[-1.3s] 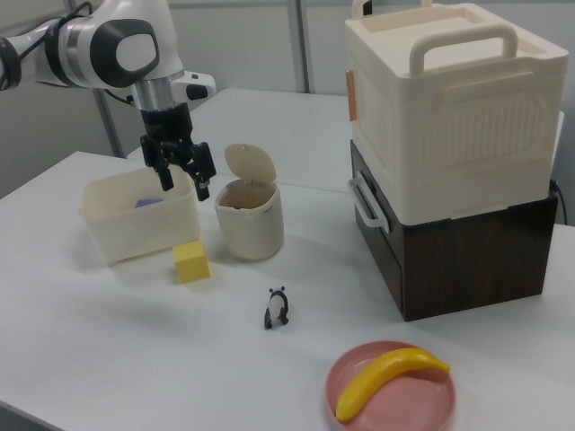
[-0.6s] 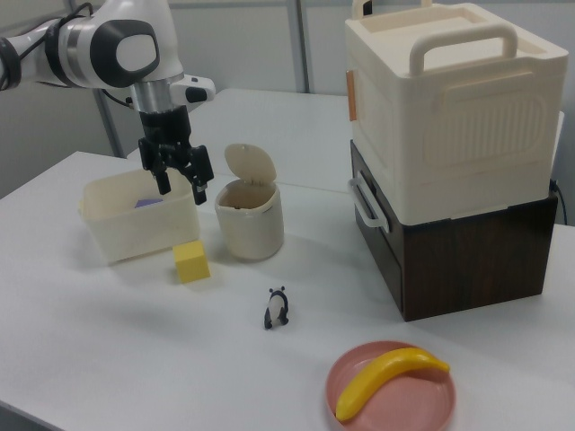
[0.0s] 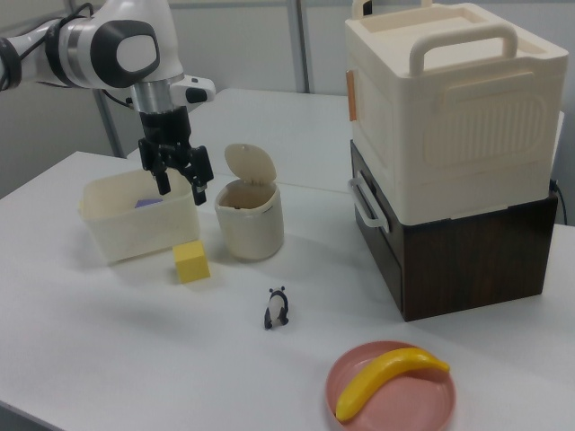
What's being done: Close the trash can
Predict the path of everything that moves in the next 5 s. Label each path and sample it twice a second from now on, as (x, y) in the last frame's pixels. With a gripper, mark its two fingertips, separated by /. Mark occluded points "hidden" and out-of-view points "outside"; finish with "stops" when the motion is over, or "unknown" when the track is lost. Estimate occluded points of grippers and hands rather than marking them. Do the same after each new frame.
cream trash can lid: (251, 163) (251, 163) (251, 163) (251, 163) (251, 163) (251, 163) (250, 166) (247, 173) (246, 180) (247, 187) (249, 193)
gripper: (202, 203)/(170, 194) (205, 206)/(173, 197) (211, 224)/(179, 216) (218, 201)/(202, 197) (235, 149)/(235, 149) (252, 138)/(252, 138) (252, 126)/(252, 126) (251, 149)/(251, 149) (233, 177)/(233, 177) (233, 199)/(233, 199) (233, 201)/(232, 200)

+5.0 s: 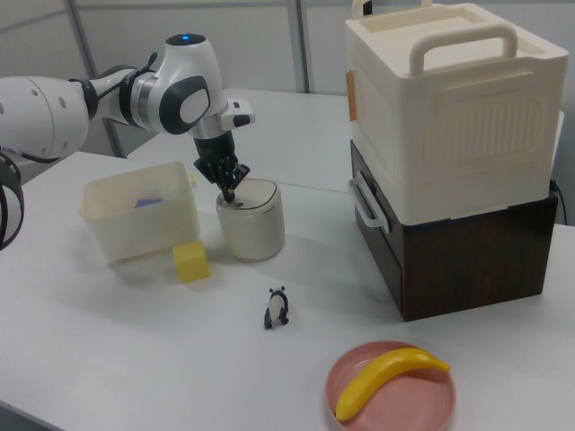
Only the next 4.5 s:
gripper: (233, 200)/(233, 200) (232, 201)/(232, 201) (232, 201)/(232, 201) (232, 201)/(232, 201) (245, 191)/(245, 191) (255, 186)/(254, 186) (238, 203)/(238, 203) (235, 202)/(235, 202) (208, 190)/(207, 190) (198, 196)/(171, 191)

